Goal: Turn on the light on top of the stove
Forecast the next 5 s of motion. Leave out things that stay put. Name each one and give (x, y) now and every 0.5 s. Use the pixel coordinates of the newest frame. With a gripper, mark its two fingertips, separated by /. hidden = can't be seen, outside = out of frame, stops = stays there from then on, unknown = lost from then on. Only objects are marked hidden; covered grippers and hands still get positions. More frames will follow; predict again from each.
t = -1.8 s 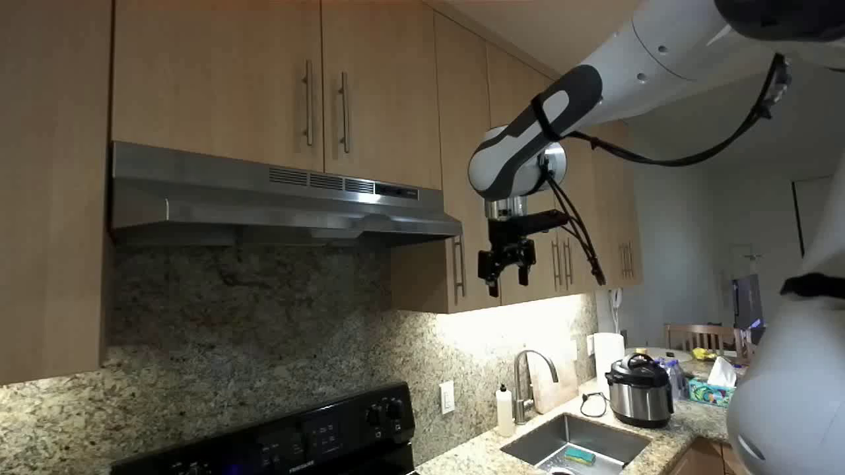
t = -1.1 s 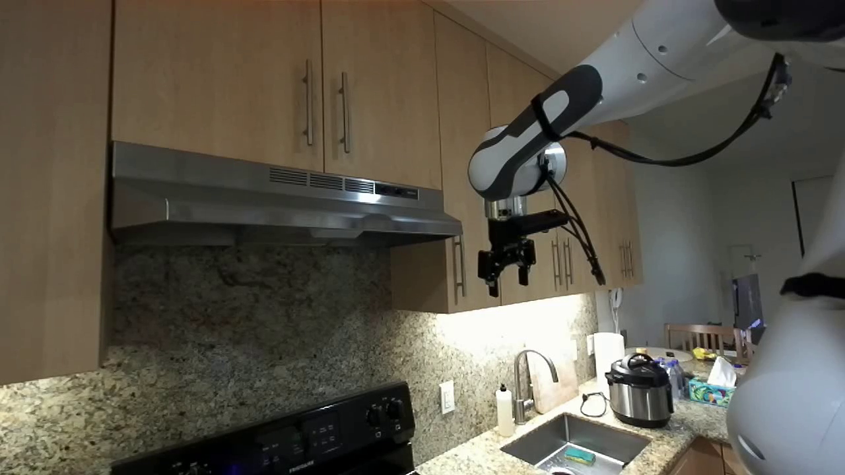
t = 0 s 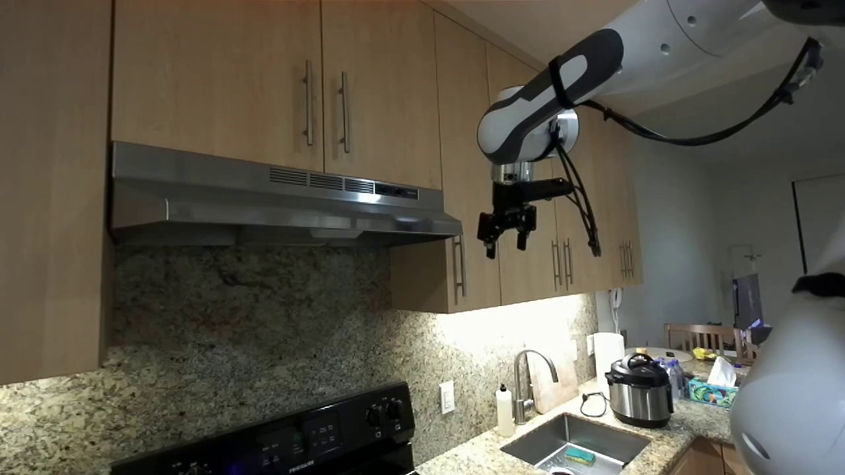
gripper: (521, 250)/(492, 258) (510, 236)/(483, 243) (501, 223)/(474, 231) (493, 211)/(467, 219) (482, 202)/(457, 210) (472, 196)/(448, 205) (465, 190)/(441, 198) (455, 183)/(430, 192) (446, 175)/(421, 184) stops

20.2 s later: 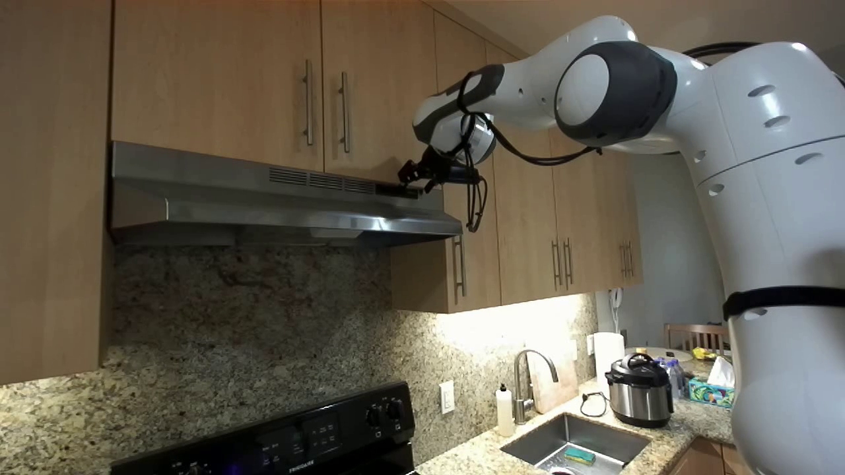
gripper: (425, 192)/(401, 190) (425, 193)/(401, 191) (425, 194)/(401, 192) (424, 194)/(400, 193) (423, 195)/(399, 195) (422, 195)/(399, 195) (421, 194)/(397, 194) (414, 190)/(390, 189) (406, 186)/(382, 185) (399, 185)/(374, 183) (397, 186)/(372, 184)

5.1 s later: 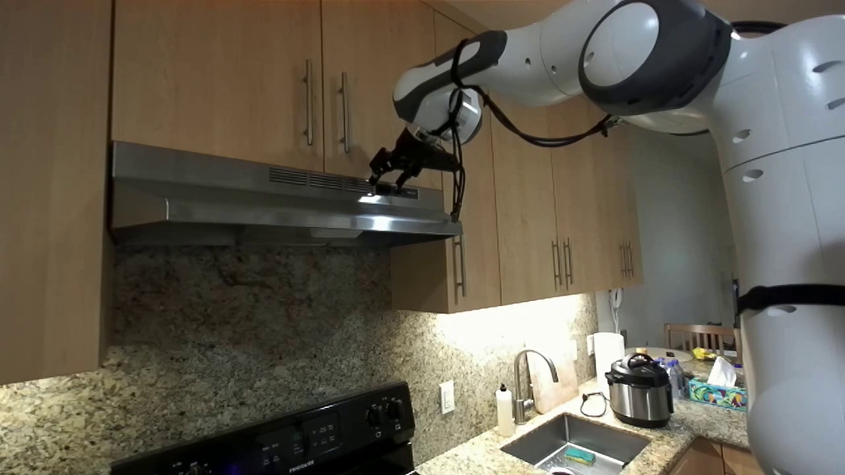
gripper: (397, 186)/(372, 184) (394, 186)/(369, 183) (388, 185)/(362, 182) (394, 184)/(368, 180) (402, 185)/(377, 182) (409, 189)/(384, 185) (414, 193)/(390, 190) (415, 194)/(390, 191) (416, 199)/(392, 196) (423, 203)/(398, 200) (422, 209)/(398, 207)

